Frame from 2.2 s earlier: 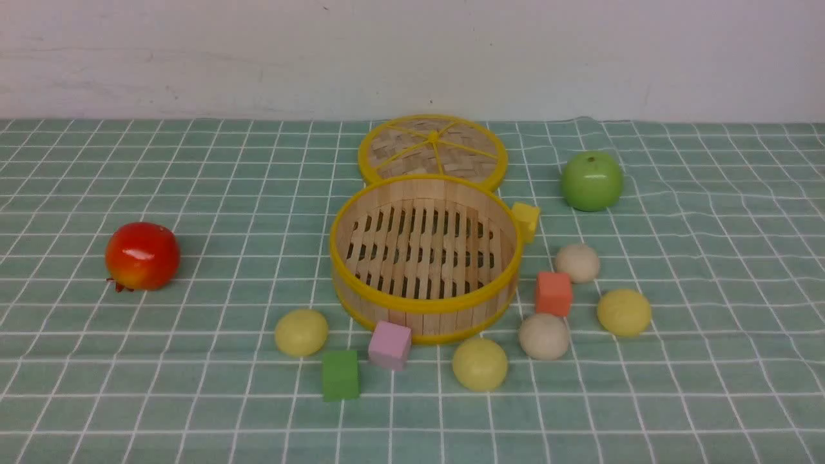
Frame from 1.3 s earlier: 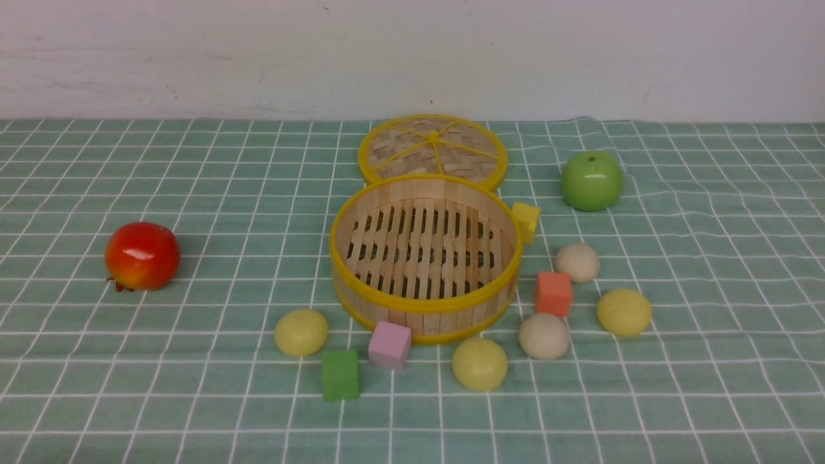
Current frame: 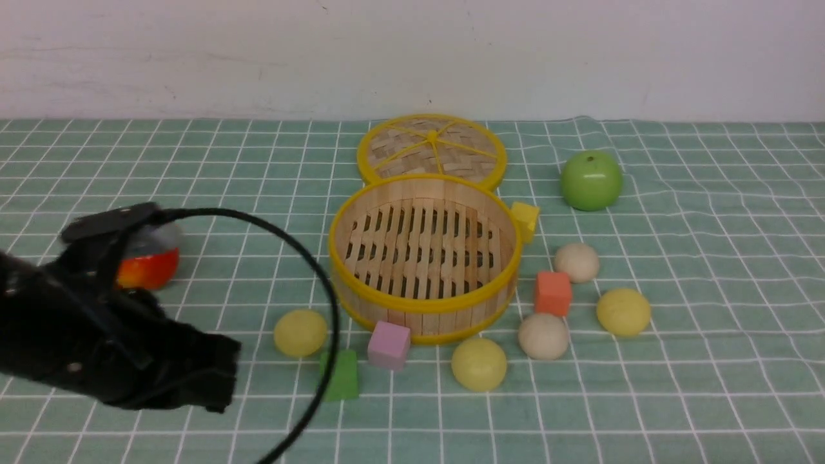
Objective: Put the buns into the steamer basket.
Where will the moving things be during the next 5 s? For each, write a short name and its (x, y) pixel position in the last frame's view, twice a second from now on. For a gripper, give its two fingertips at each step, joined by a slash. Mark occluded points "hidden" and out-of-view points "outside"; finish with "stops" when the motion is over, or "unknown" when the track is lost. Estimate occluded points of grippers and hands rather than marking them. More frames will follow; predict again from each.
yellow bun: (302, 333) (302, 333) (302, 333) (302, 333) (293, 318) (375, 255) (372, 268) (371, 272) hidden hidden (371, 272)
yellow bun: (480, 365) (480, 365) (480, 365) (480, 365) (480, 365) (480, 365) (480, 365) (480, 365) (478, 367) (476, 369) (472, 321)
robot's left gripper: (221, 378)/(221, 378) (290, 314)/(291, 314) (292, 300)/(320, 303) (294, 312)/(318, 316) (302, 296)/(302, 296) (375, 233)/(376, 233) (350, 210)/(386, 214) (503, 349)/(514, 355) (485, 324)/(514, 337) (487, 347)/(506, 356) (506, 291)/(506, 291)

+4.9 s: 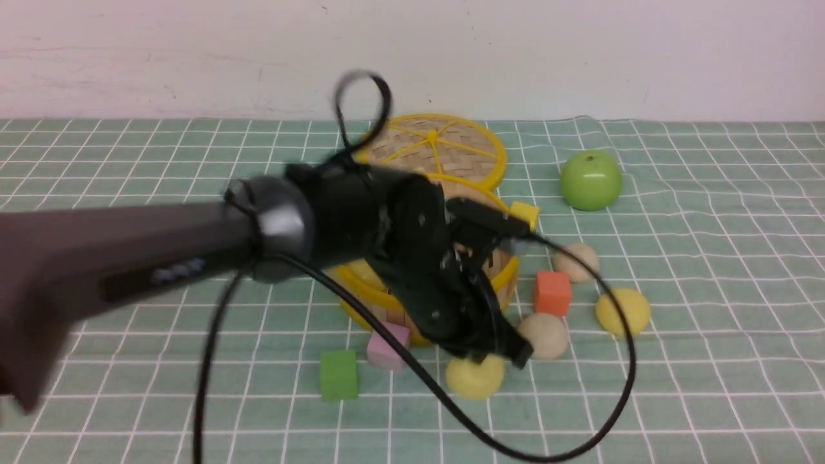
yellow bun: (474, 372) (455, 256) (426, 281) stops
robot's left gripper: (494, 347)/(494, 347) (445, 240)/(445, 240) (417, 254)/(443, 264) (390, 121)/(390, 121) (136, 319)/(136, 319) (123, 405)/(123, 405) (130, 420)/(130, 420) stops
robot's right gripper: outside outside outside outside outside outside outside (696, 378)/(698, 378) (542, 330)/(565, 324) (528, 332)/(548, 326) (547, 326)/(548, 326)

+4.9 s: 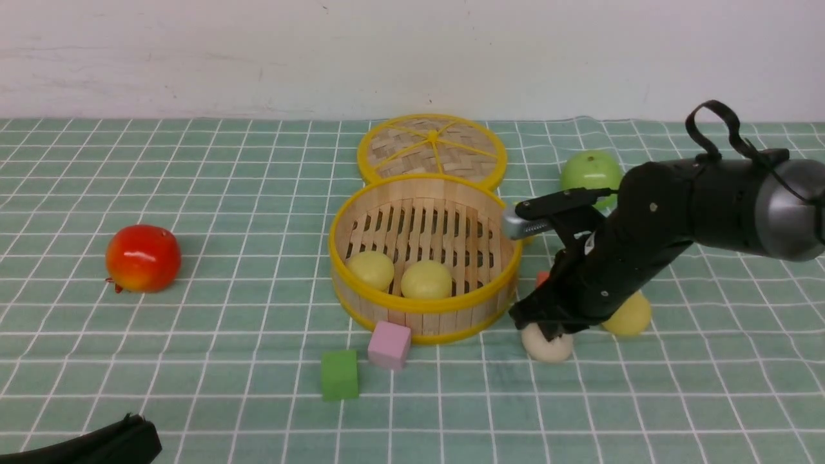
white bun: (548, 339) (509, 260) (473, 251) stops
yellow bun: (624, 312) (624, 312) (624, 312) (624, 312) (624, 312) (624, 312) (624, 312) (625, 308) (566, 236) (458, 209) (452, 217)
robot's right gripper: (544, 328)/(546, 328) (489, 203)/(491, 202) (468, 250)/(477, 245) (519, 189)/(557, 171) (615, 286)/(643, 284) (604, 296)/(631, 293) (609, 300)/(636, 297) (619, 299)/(626, 298) (571, 225)/(572, 225) (457, 199)/(461, 198) (445, 183)/(485, 172)

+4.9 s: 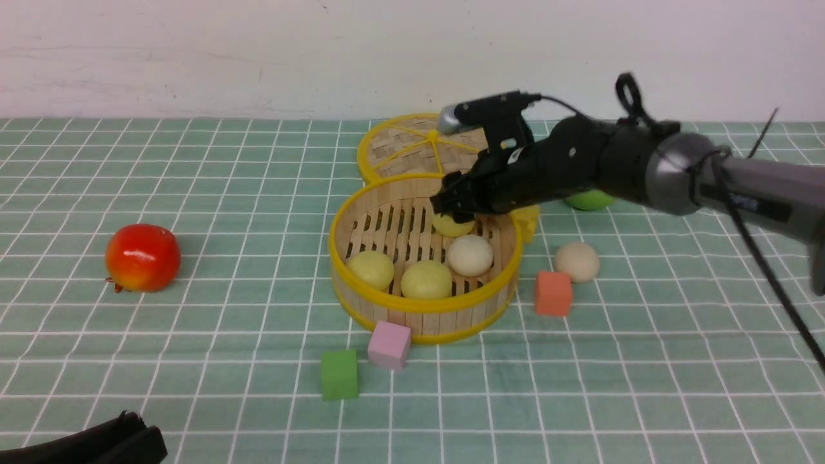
white bun: (576, 263) (576, 263) (576, 263) (577, 262) (512, 197) (404, 219) stops
robot's right gripper: (440, 203)/(475, 193) (595, 236)/(628, 230) (567, 243)/(588, 240) (570, 247)/(581, 246) (511, 177)/(513, 176) (399, 201)/(406, 198) (393, 190)/(426, 177) (587, 205)/(587, 205) (713, 232)/(715, 231) outside outside

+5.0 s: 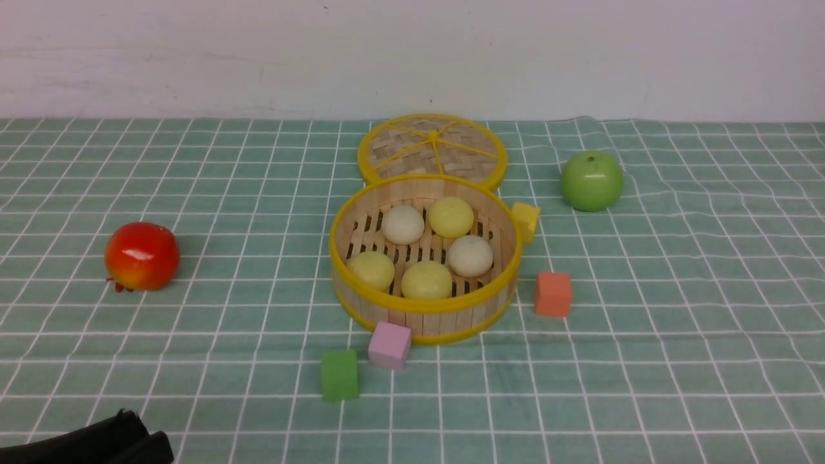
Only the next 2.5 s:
robot's left gripper: (119, 414)/(145, 431) (120, 415)/(146, 432) (105, 396)/(131, 410) outside outside outside

